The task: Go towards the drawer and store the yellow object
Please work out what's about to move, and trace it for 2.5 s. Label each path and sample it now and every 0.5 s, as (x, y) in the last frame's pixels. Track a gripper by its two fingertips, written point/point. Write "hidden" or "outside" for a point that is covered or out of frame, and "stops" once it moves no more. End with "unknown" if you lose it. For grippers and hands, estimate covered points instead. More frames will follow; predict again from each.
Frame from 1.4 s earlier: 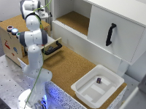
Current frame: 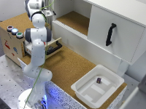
gripper: (43, 21)/(36, 23) (41, 22)/(38, 22) (42, 21)/(40, 22) (46, 24)/(43, 24) (48, 31)/(45, 31) (50, 36)/(47, 36)

